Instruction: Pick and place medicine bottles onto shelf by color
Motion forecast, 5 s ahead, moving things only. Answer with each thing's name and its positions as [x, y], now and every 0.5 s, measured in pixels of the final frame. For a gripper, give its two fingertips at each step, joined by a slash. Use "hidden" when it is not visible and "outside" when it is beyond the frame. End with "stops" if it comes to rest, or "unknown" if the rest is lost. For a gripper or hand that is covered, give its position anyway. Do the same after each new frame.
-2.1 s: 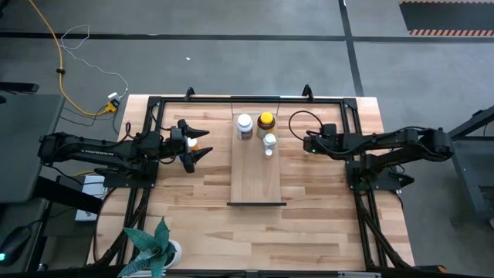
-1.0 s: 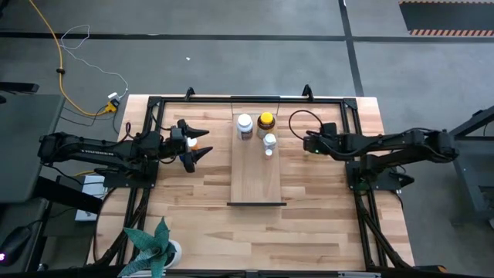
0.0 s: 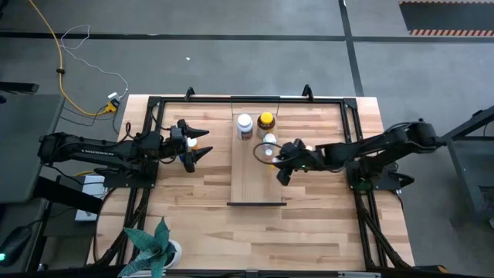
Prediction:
small white-capped bottle: [308, 150] hidden hidden hidden hidden hidden hidden hidden hidden [267, 152] [259, 155]
robot's right gripper: [273, 163]/[276, 159] [267, 164]/[269, 160] [267, 162]/[270, 157] [267, 165]/[272, 155] [302, 146]/[313, 141] [304, 147]/[315, 144] [303, 149]/[314, 146] [304, 149]/[312, 148] [303, 147]/[308, 145] [272, 146]/[276, 142] [256, 156]/[259, 152]

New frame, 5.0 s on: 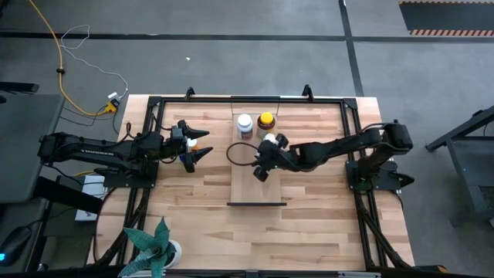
orange pill vial with white cap: hidden hidden [271, 170] [282, 176] [292, 182] [299, 185] hidden hidden hidden hidden hidden
robot's right gripper: [256, 156]/[259, 152] [260, 158]/[263, 154] [261, 159]/[264, 154] [260, 158]/[263, 154] [258, 157]/[261, 153] [256, 161]/[262, 152] [271, 159]/[278, 149] [309, 178]/[317, 171] [307, 186]/[305, 175] [305, 190]/[300, 179] [303, 189]/[297, 180]

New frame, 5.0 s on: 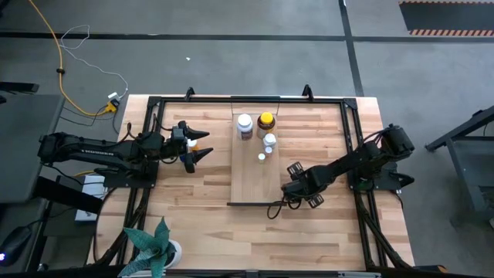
orange pill vial with white cap: hidden hidden hidden [285, 163] [272, 170] [263, 174] [261, 176] [261, 175] [260, 174] [260, 172] [260, 168]
robot's left gripper: [210, 134]/[213, 148] [210, 134]/[213, 148] [210, 133]/[213, 147] [231, 149]/[231, 166] [255, 164]/[254, 182] [259, 166]/[259, 184] [260, 166]/[259, 182] [260, 169]/[260, 179] [260, 170]/[260, 179] [260, 170]/[260, 175] [258, 165]/[259, 170]
robot's right gripper: [303, 189]/[297, 180] [301, 184]/[299, 180] [308, 172]/[307, 168] [283, 162]/[283, 157] [272, 175]/[272, 170] [264, 178]/[264, 173] [261, 180]/[261, 175] [262, 177]/[262, 172] [261, 177]/[261, 172] [261, 177]/[261, 172] [266, 175]/[266, 164]

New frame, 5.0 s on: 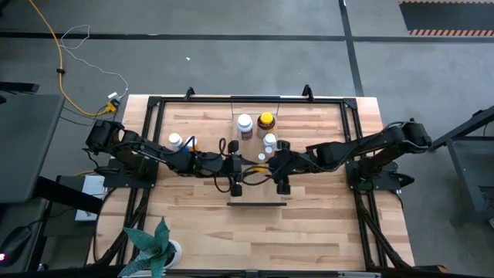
orange pill vial with white cap: [260, 168] [246, 160] [242, 151] [246, 150] [246, 150] [246, 149] [245, 150] [246, 151] [248, 150] hidden hidden
robot's left gripper: [258, 165]/[259, 170] [245, 156]/[246, 162] [242, 148]/[242, 153] [243, 145]/[244, 150] [244, 147]/[244, 151] [243, 145]/[244, 150] [243, 145]/[244, 149] [245, 150]/[245, 156] [242, 150]/[242, 160] [229, 148]/[230, 159] [230, 149]/[230, 160]
robot's right gripper: [266, 175]/[266, 164] [284, 171]/[286, 160] [265, 160]/[266, 150] [250, 159]/[251, 150] [251, 155]/[252, 145] [251, 155]/[252, 147] [251, 153]/[252, 149] [251, 155]/[252, 150] [257, 153]/[259, 147] [276, 160]/[278, 155] [276, 166]/[277, 161]

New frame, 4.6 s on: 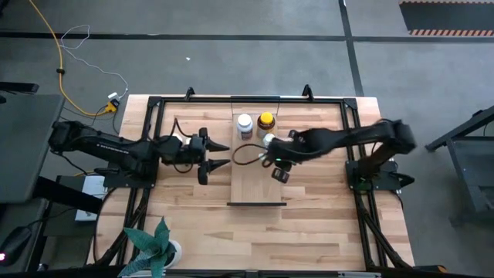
orange pill vial with white cap: hidden hidden hidden hidden hidden hidden [256, 166] [243, 166] [243, 165] [242, 162] [242, 159]
robot's left gripper: [230, 149]/[230, 160] [230, 149]/[230, 160] [230, 149]/[230, 160] [230, 149]/[230, 160] [230, 148]/[230, 159] [230, 148]/[230, 159] [230, 155]/[230, 166] [241, 158]/[240, 170] [242, 158]/[241, 170] [241, 160]/[241, 165] [241, 156]/[241, 161]
robot's right gripper: [278, 161]/[281, 156] [276, 166]/[277, 161] [273, 162]/[275, 157] [276, 162]/[278, 157] [278, 161]/[281, 156] [280, 160]/[282, 155] [272, 165]/[273, 159] [252, 170]/[253, 163] [249, 168]/[249, 162] [249, 168]/[249, 161] [254, 163]/[254, 157]

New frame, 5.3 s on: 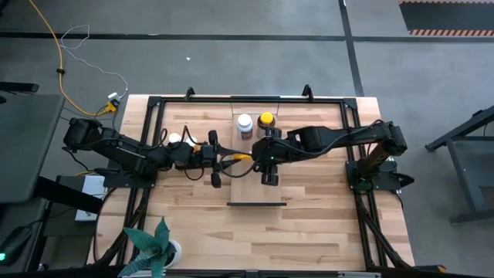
robot's right gripper: [257, 164]/[258, 154] [268, 163]/[270, 151] [260, 159]/[262, 149] [252, 164]/[252, 153] [252, 162]/[252, 151] [252, 162]/[252, 153] stops

